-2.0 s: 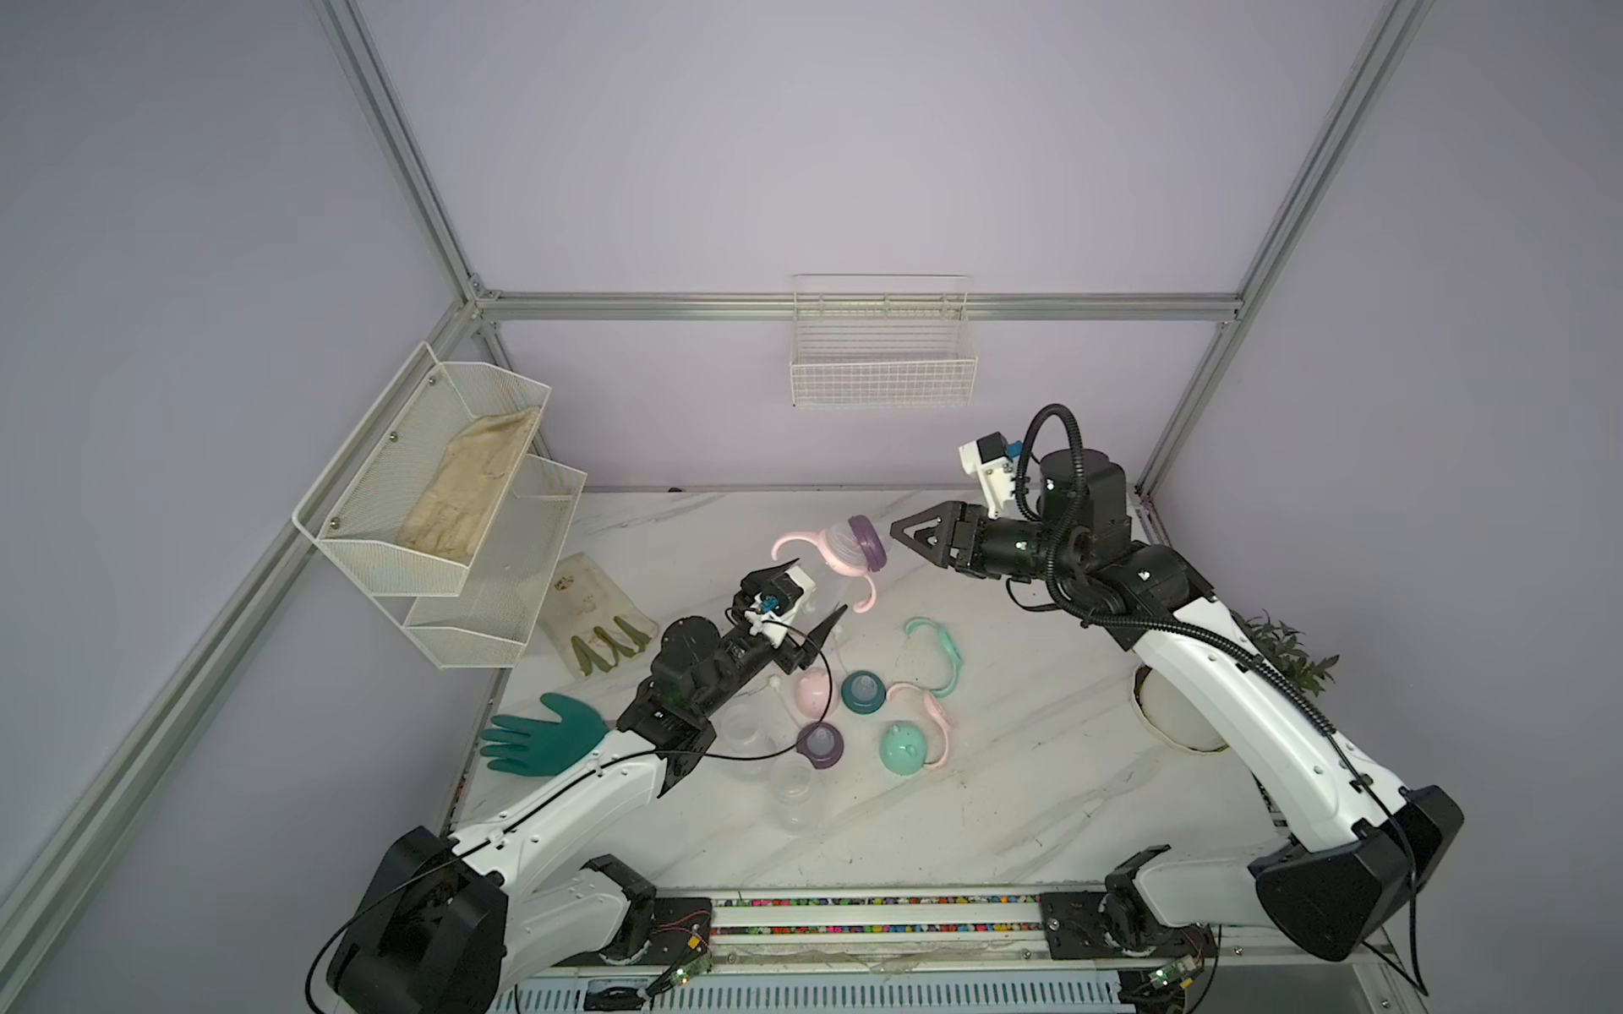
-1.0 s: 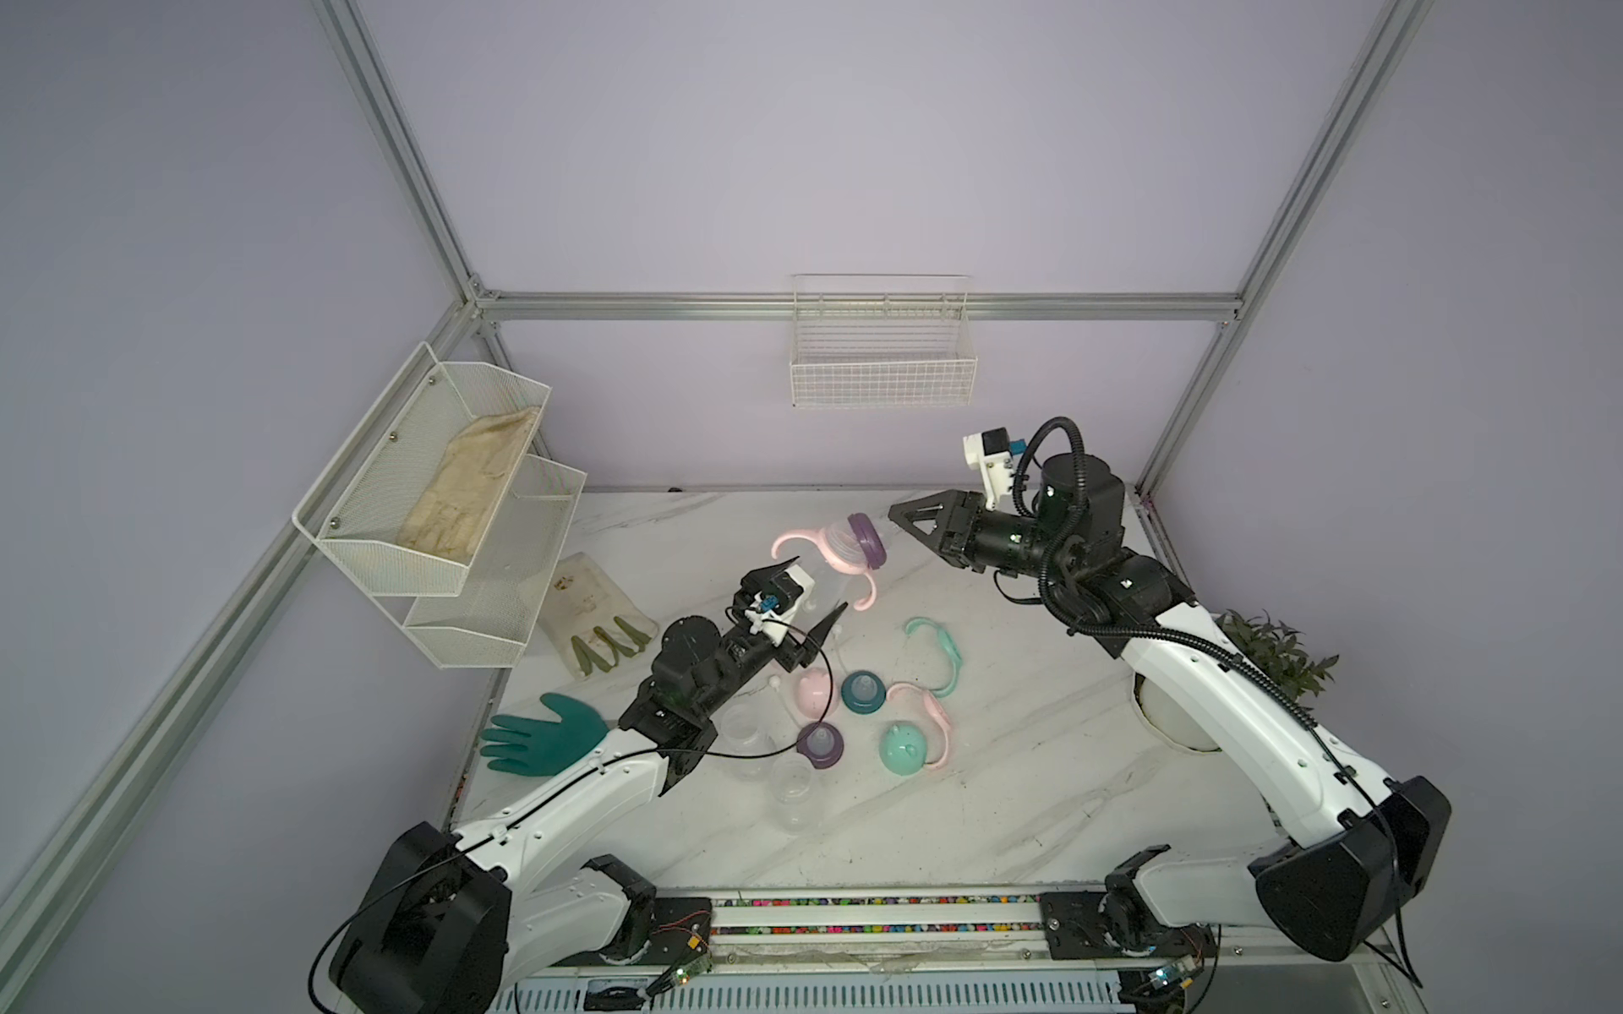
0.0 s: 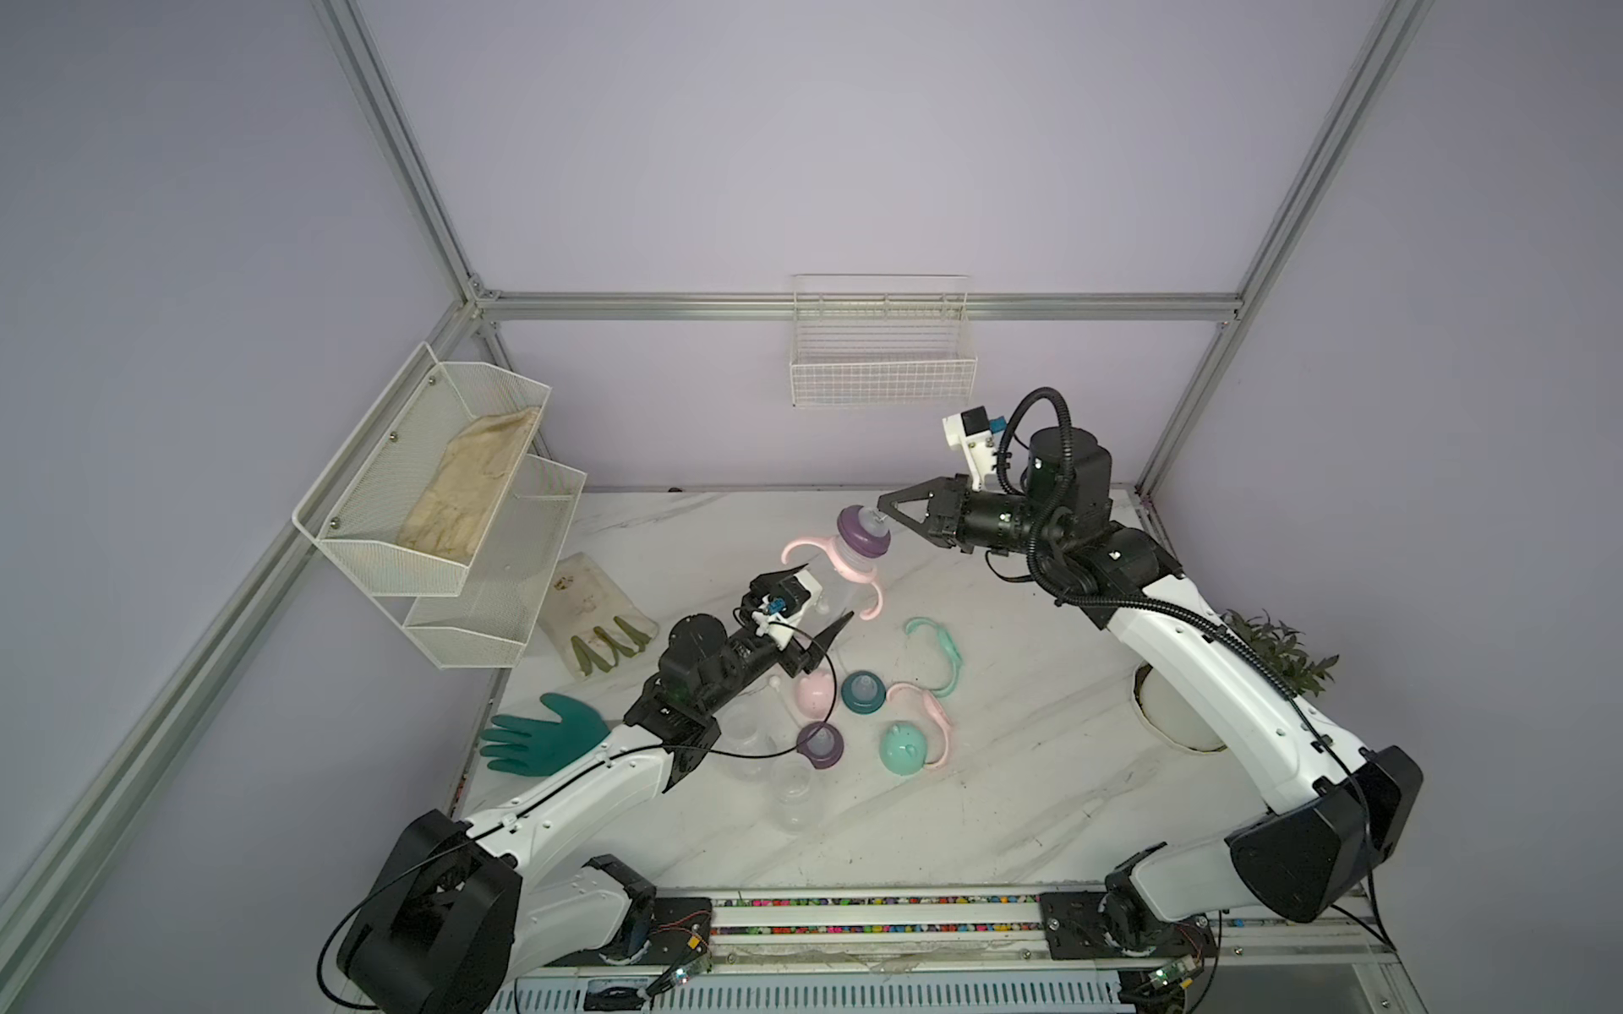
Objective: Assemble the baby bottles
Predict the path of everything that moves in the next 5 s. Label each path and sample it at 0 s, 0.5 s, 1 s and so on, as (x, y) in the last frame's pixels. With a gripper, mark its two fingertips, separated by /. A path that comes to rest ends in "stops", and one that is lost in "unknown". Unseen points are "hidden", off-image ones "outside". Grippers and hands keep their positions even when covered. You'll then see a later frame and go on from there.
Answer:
clear baby bottle with pink handles and purple collar: (834, 575) (841, 589) (847, 603) (857, 624) (869, 645) (870, 646) (870, 646) (870, 646) (867, 644) (831, 597) (801, 558)
robot's left gripper: (811, 570)/(849, 612) (812, 573)/(850, 615) (818, 580)/(854, 623) (841, 612)/(865, 664) (851, 630)/(867, 687) (850, 630)/(867, 686) (850, 630)/(867, 686) (850, 630)/(867, 685) (843, 625)/(862, 679) (800, 581)/(831, 628) (758, 535)/(789, 564)
robot's right gripper: (879, 504)/(880, 505) (874, 523)/(876, 524) (868, 526)/(887, 531) (881, 542)/(912, 535) (892, 616)/(925, 607) (890, 628)/(920, 617) (887, 626)/(917, 615) (885, 628)/(913, 619) (881, 625)/(907, 619) (852, 585)/(875, 585) (820, 525)/(839, 539)

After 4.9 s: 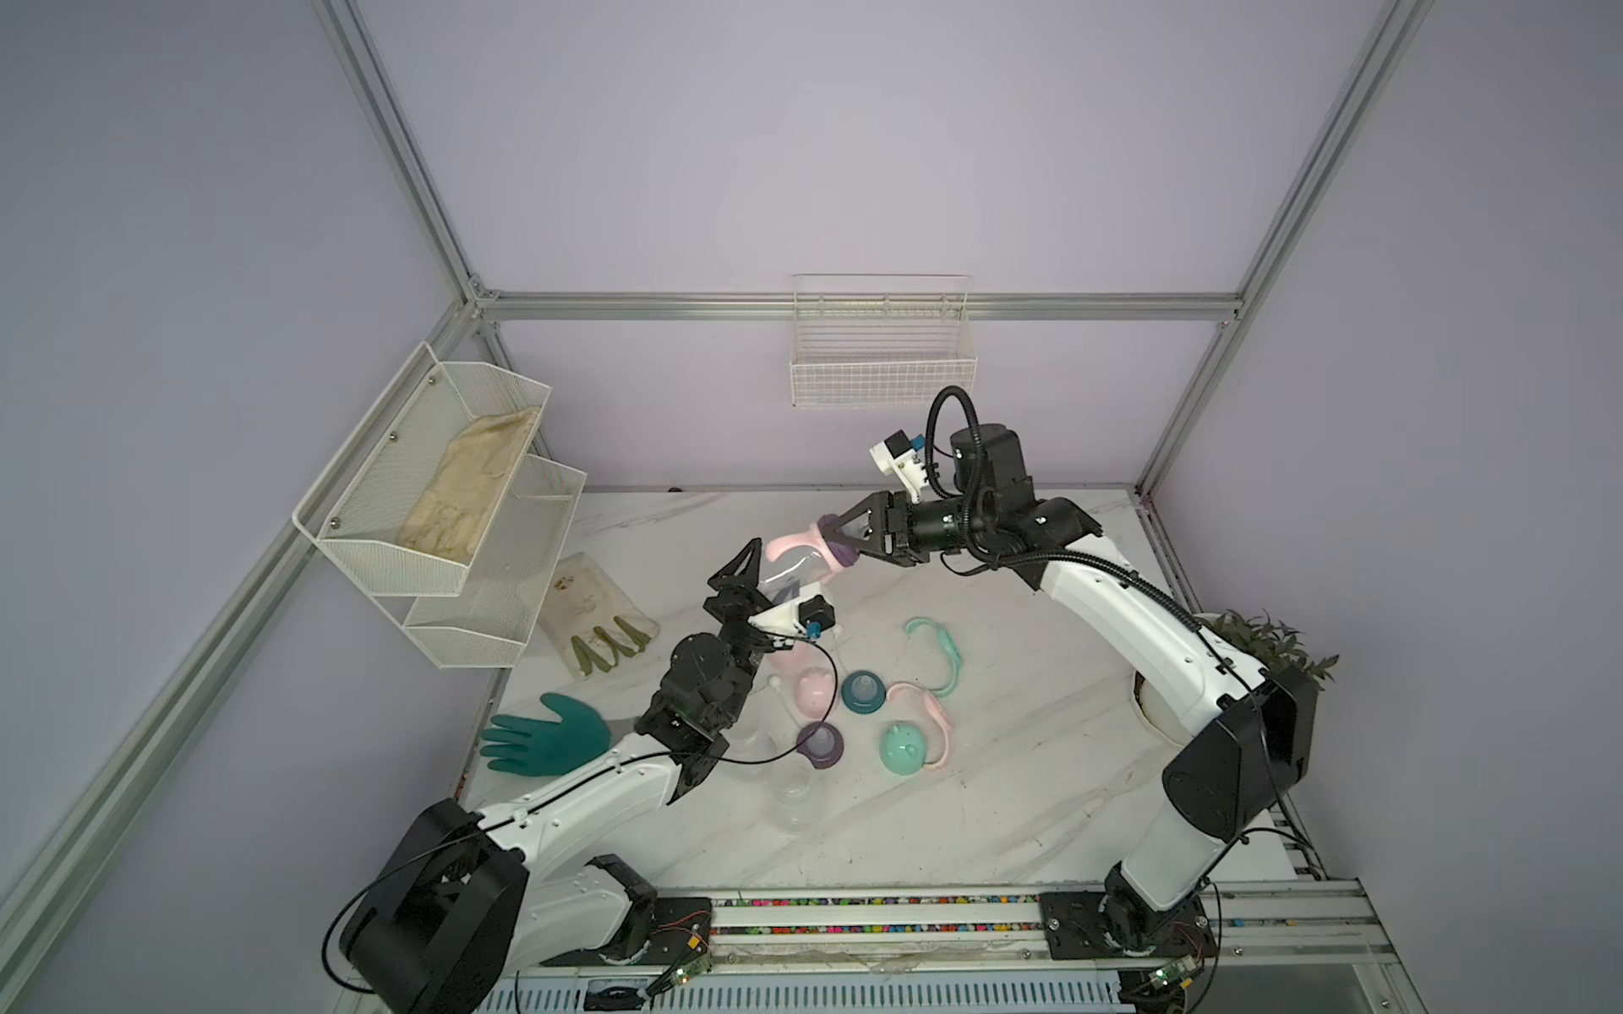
clear baby bottle with pink handles and purple collar: (801, 560) (799, 548) (813, 563) (844, 604) (870, 636) (870, 636) (870, 636) (867, 635) (834, 606) (800, 565) (792, 548)
robot's left gripper: (762, 542)/(795, 575) (753, 531)/(786, 556) (800, 555)/(837, 600) (858, 623)/(870, 676) (859, 633)/(868, 685) (856, 635)/(865, 688) (858, 633)/(865, 686) (858, 633)/(865, 688) (815, 589)/(841, 643) (759, 544)/(799, 587) (745, 520)/(786, 557)
robot's right gripper: (823, 535)/(843, 546) (821, 511)/(841, 526) (891, 544)/(917, 526) (906, 608)/(929, 569) (909, 625)/(928, 580) (898, 638)/(915, 598) (895, 638)/(911, 601) (898, 636)/(911, 605) (861, 594)/(879, 578) (820, 538)/(838, 534) (811, 515)/(827, 515)

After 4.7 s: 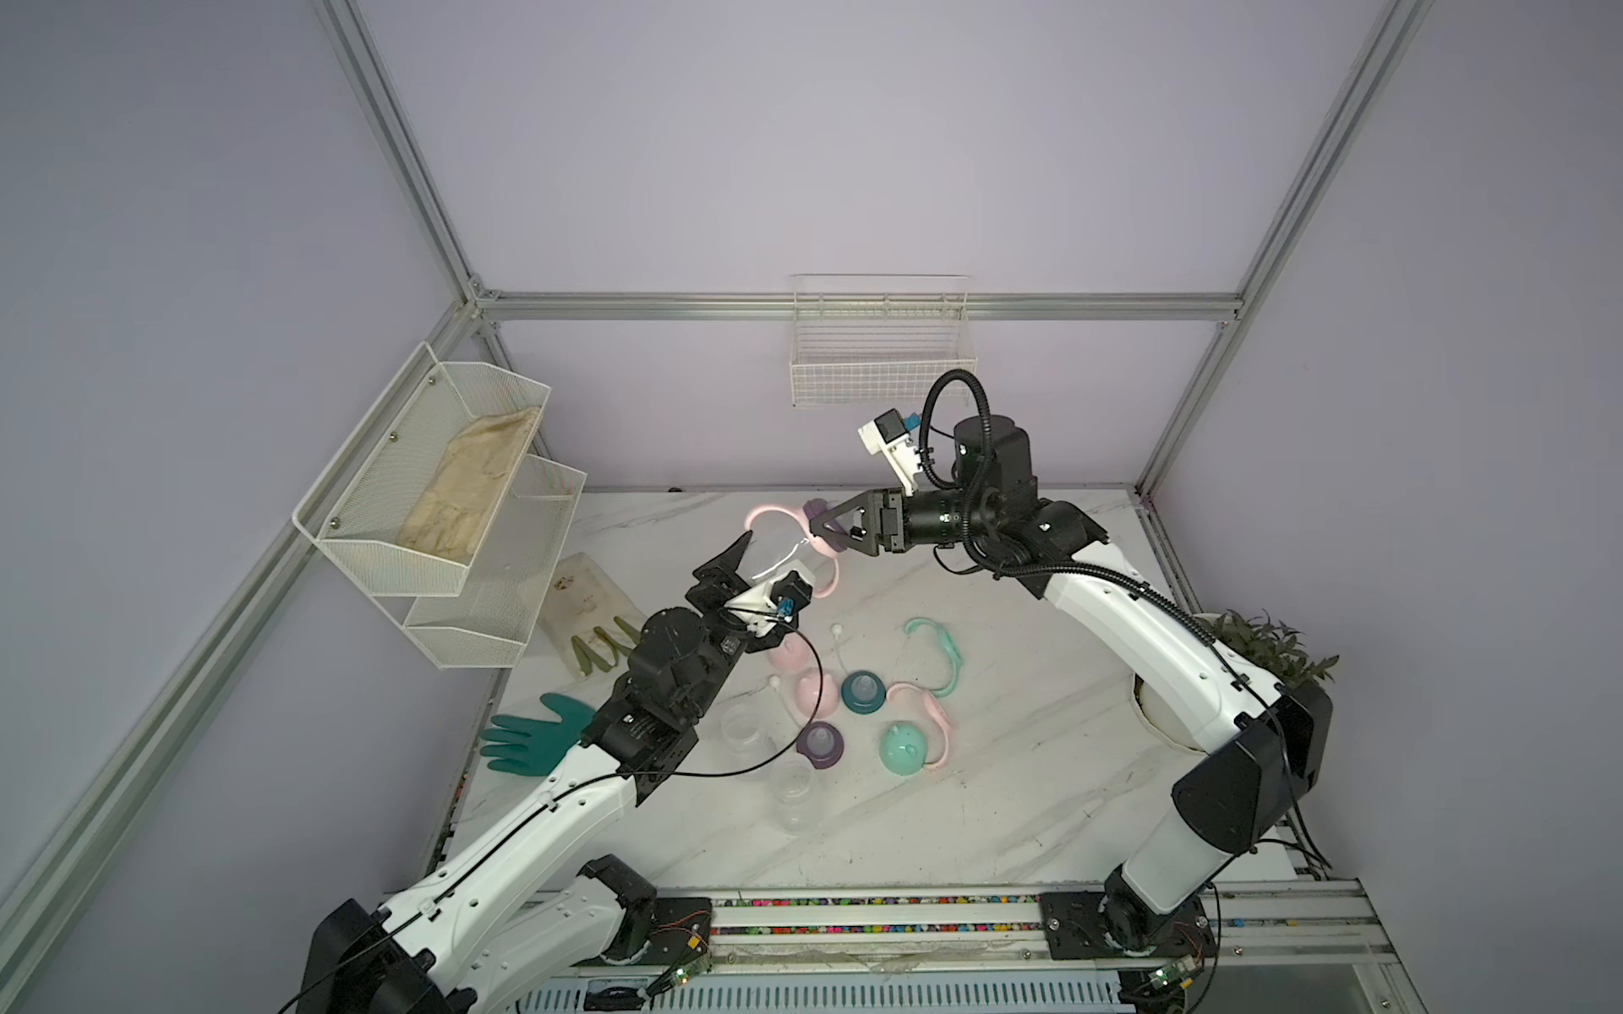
clear baby bottle with pink handles and purple collar: (791, 550) (793, 547) (799, 542) (846, 534) (875, 547) stops
robot's left gripper: (749, 533)/(791, 574) (747, 521)/(787, 558) (757, 530)/(812, 581) (742, 558)/(802, 606) (717, 562)/(785, 601) (712, 568)/(778, 605) (717, 566)/(782, 601) (730, 578)/(790, 612) (759, 590)/(814, 618) (769, 623)/(820, 641) (763, 634)/(813, 652)
robot's right gripper: (813, 525)/(829, 522) (811, 514)/(827, 515) (822, 512)/(838, 516) (853, 498)/(887, 492) (864, 541)/(899, 529) (857, 538)/(891, 521) (846, 538)/(885, 517) (841, 522)/(885, 499) (899, 479)/(958, 457) (907, 543)/(962, 522) (906, 540)/(962, 520)

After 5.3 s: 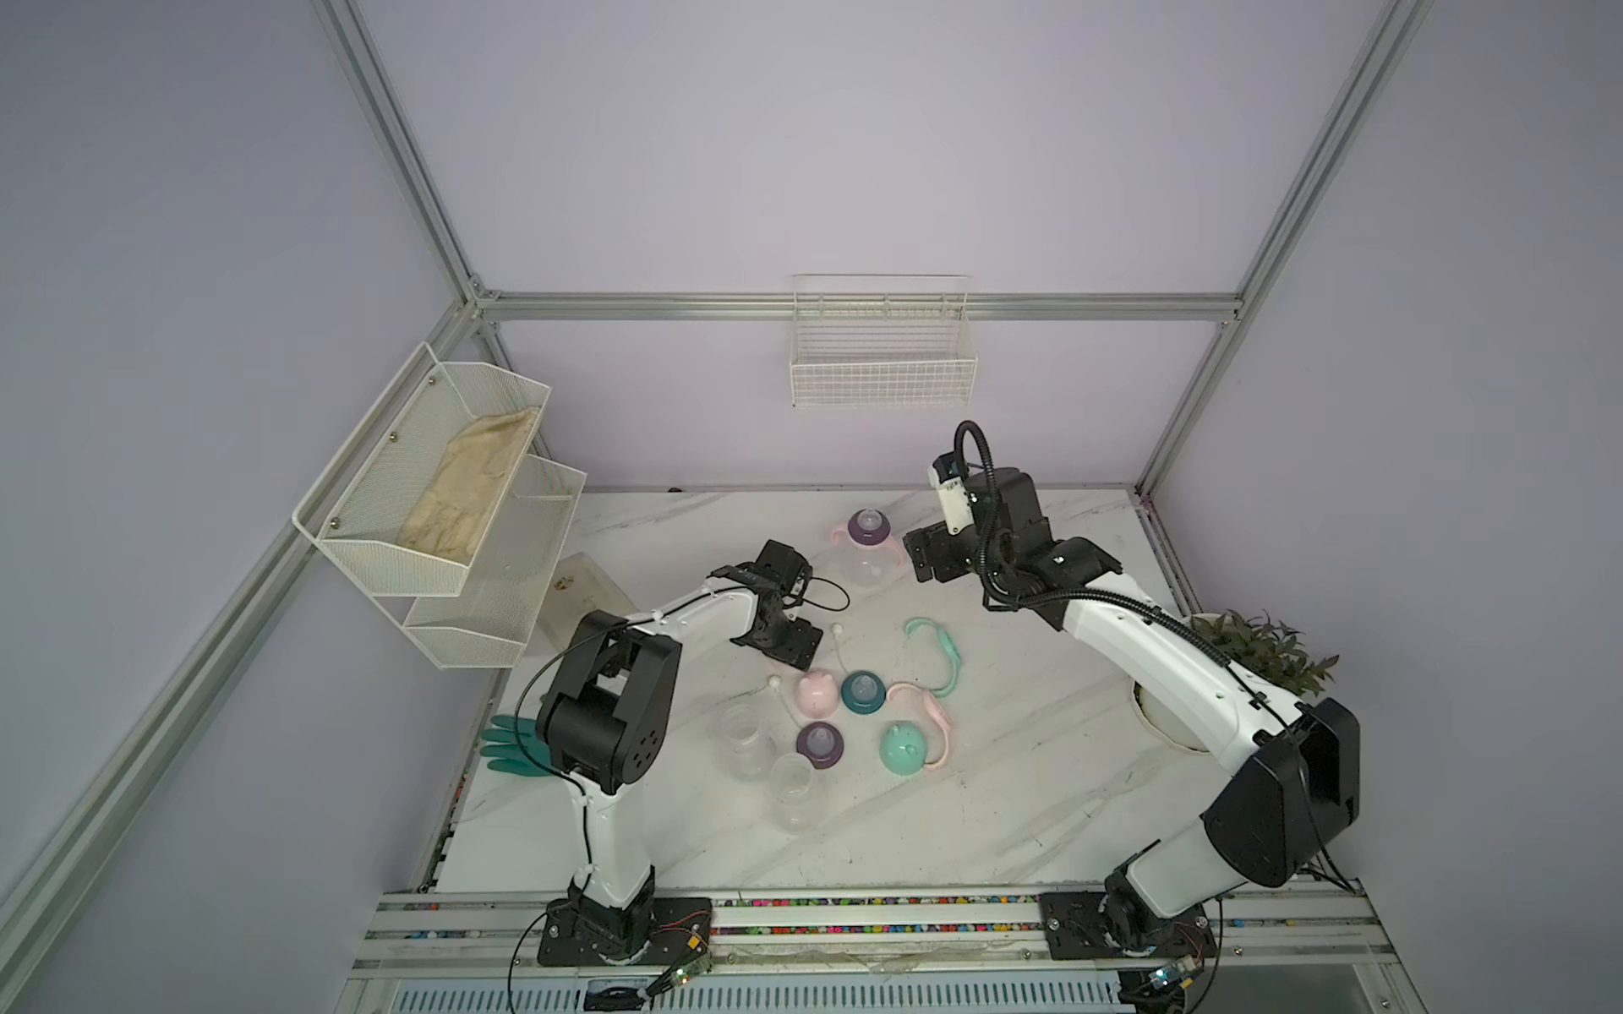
robot's left gripper: (763, 639)/(809, 657) (770, 641)/(801, 653) (784, 567)/(815, 580) (817, 487)/(850, 500) (841, 505)/(871, 517) (849, 496)/(878, 509) (860, 505)/(890, 519) (856, 502)/(891, 521) (852, 498)/(894, 520) (848, 453)/(896, 478) (720, 525)/(782, 538)
robot's right gripper: (906, 540)/(962, 520) (904, 543)/(960, 523) (918, 563)/(973, 545) (938, 568)/(995, 555) (938, 581)/(994, 568) (934, 580)/(990, 568) (933, 581)/(988, 568) (931, 582)/(986, 570) (922, 586)/(975, 573) (898, 583)/(944, 561) (861, 550)/(901, 515)

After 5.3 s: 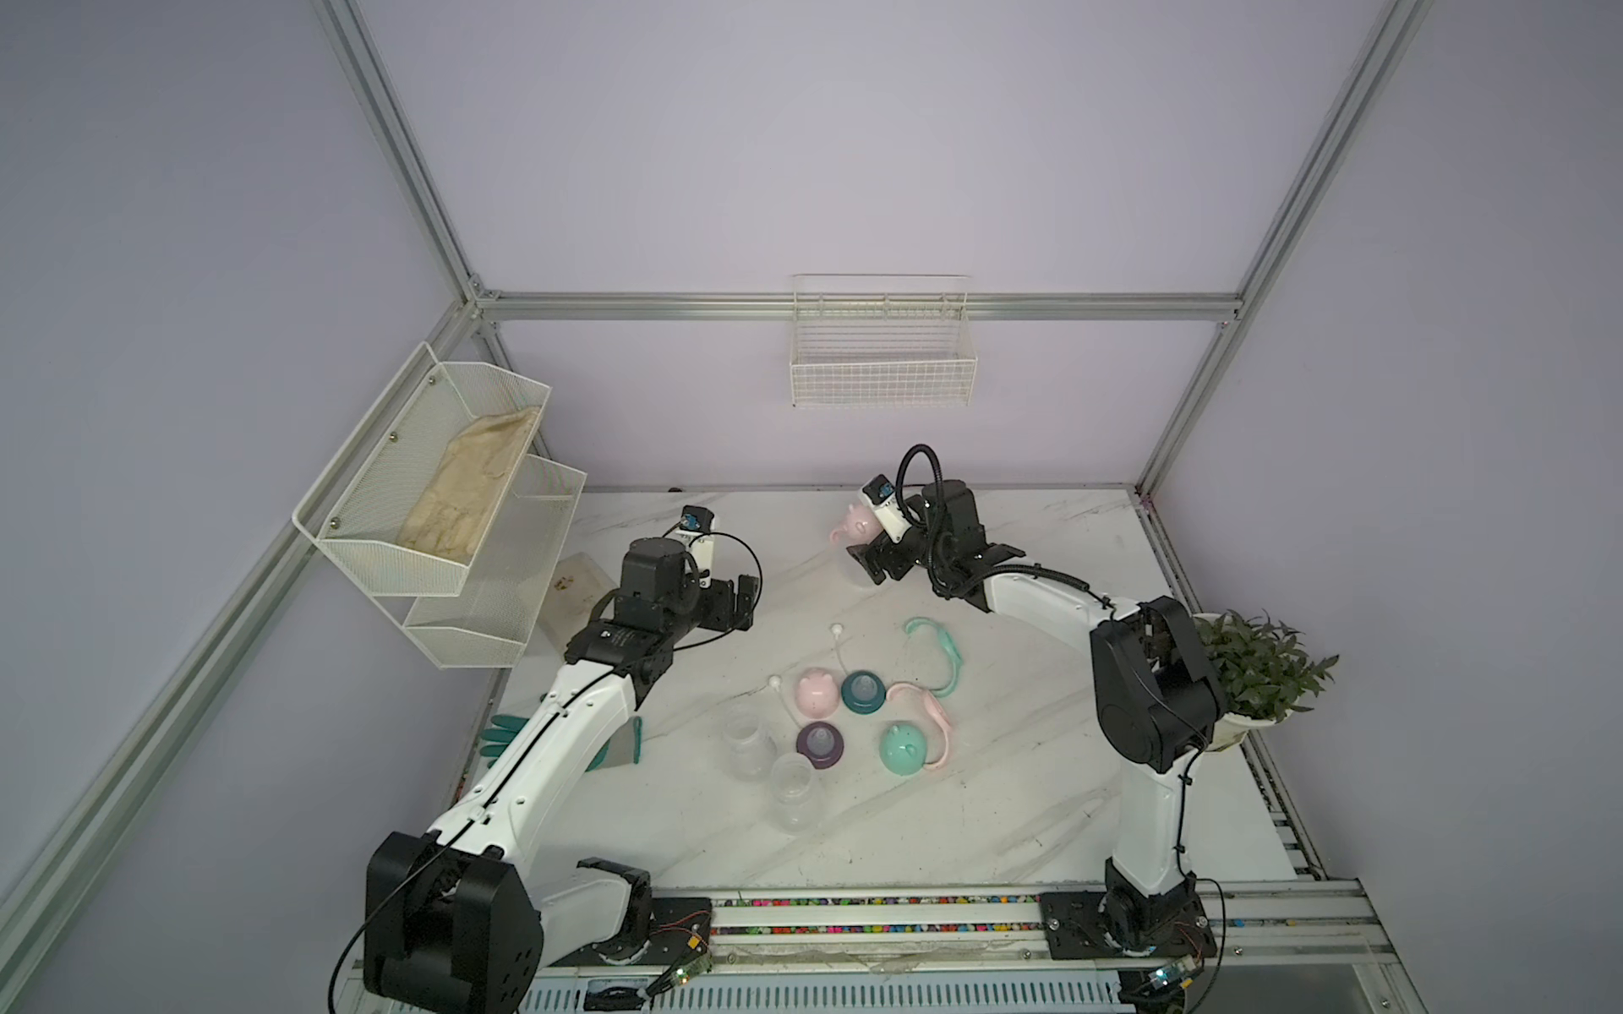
robot's left gripper: (692, 572)/(756, 582) (698, 594)/(760, 602) (700, 597)/(761, 604) (703, 599)/(763, 608) (707, 603)/(766, 612) (708, 606)/(767, 615) (708, 606)/(768, 615) (722, 557)/(780, 565) (778, 491)/(822, 495) (827, 480)/(869, 488) (834, 487)/(872, 495)
robot's right gripper: (847, 549)/(884, 512) (833, 539)/(869, 500) (838, 534)/(867, 505) (839, 519)/(868, 494) (845, 505)/(872, 484) (843, 524)/(871, 503) (841, 528)/(874, 502) (849, 483)/(884, 458) (878, 476)/(899, 469) (879, 480)/(898, 476) (867, 490)/(885, 486)

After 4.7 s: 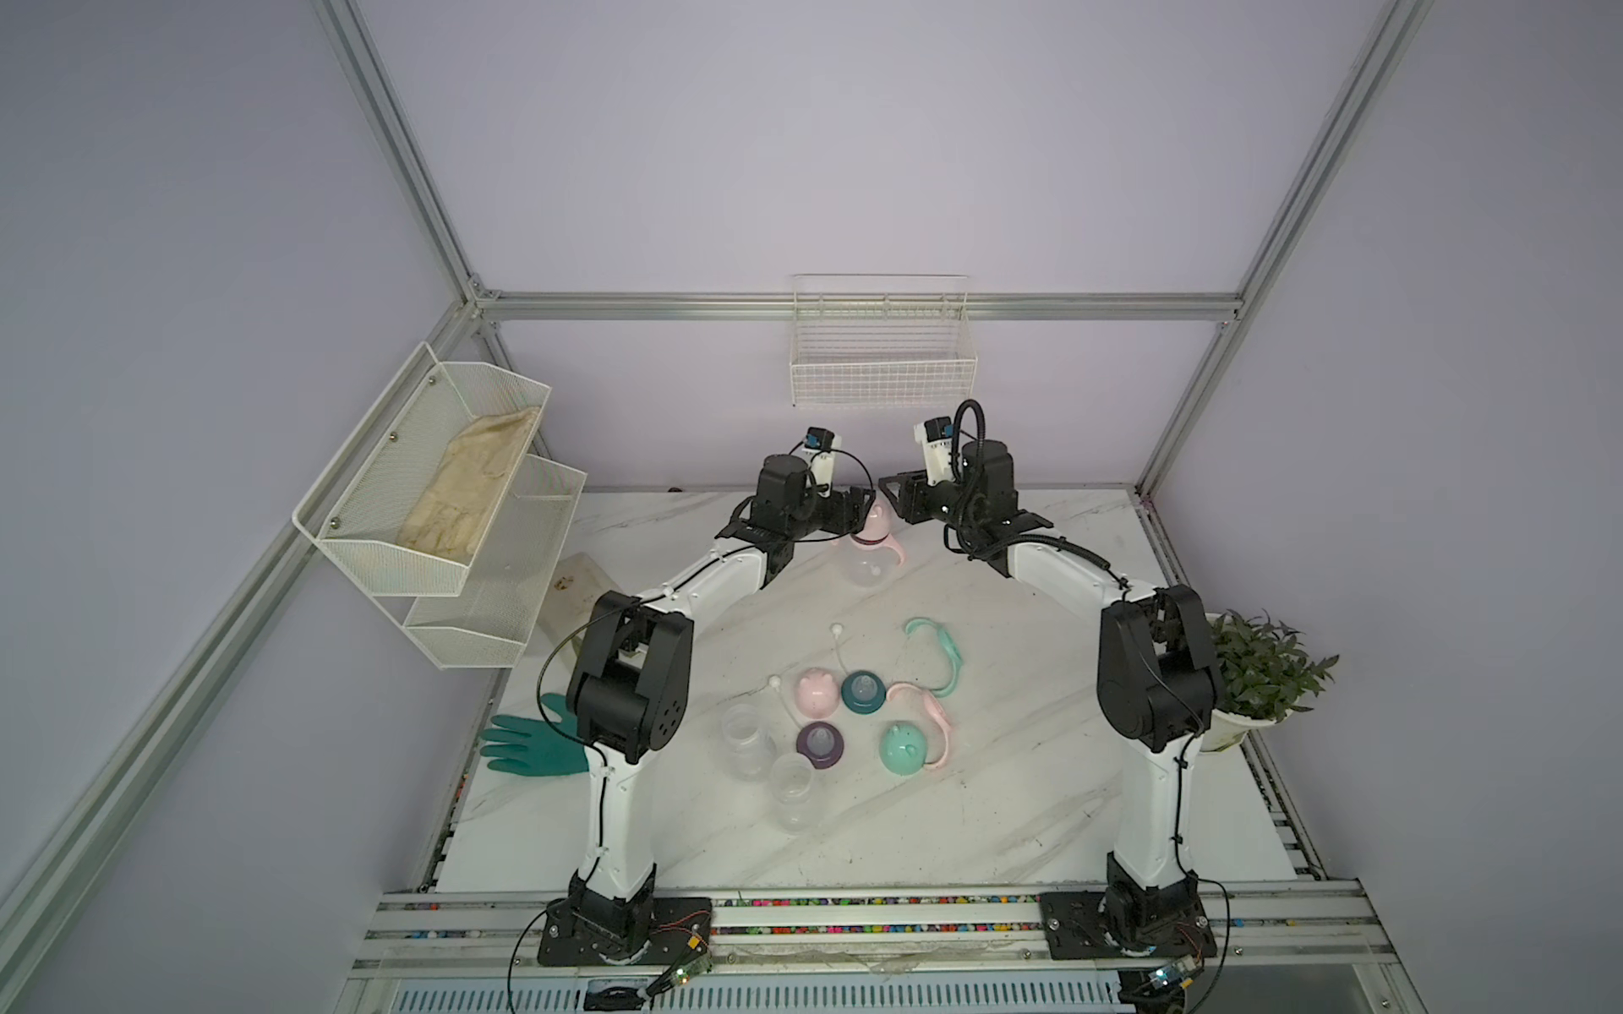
clear baby bottle with pink handles and purple collar: (867, 550) (866, 550) (865, 550) (863, 549) (857, 548) (855, 548) (855, 546) (895, 579) (925, 601) stops
pink dome cap: (872, 517) (871, 516) (872, 515) (874, 518) (872, 522) (872, 525) (874, 528) (904, 593) (928, 634) stops
teal handle ring: (938, 654) (938, 654) (938, 654) (938, 654) (938, 654) (938, 654) (938, 654) (1019, 666) (1078, 676) stops
robot's left gripper: (833, 485)/(874, 493) (839, 485)/(866, 492) (855, 488)/(867, 491) (867, 495)/(873, 497) (869, 497)/(872, 498) (870, 501)/(871, 501) (864, 506)/(866, 507) (860, 586)/(861, 586) (858, 575)/(865, 577) (861, 559)/(885, 568) (885, 556)/(905, 565)
robot's right gripper: (878, 482)/(896, 478) (863, 490)/(881, 486) (866, 493)/(885, 489) (872, 499)/(893, 495) (879, 502)/(902, 499) (886, 539)/(911, 536) (892, 524)/(920, 523) (880, 497)/(911, 496) (932, 531)/(965, 533) (927, 599)/(966, 603) (922, 632)/(962, 634)

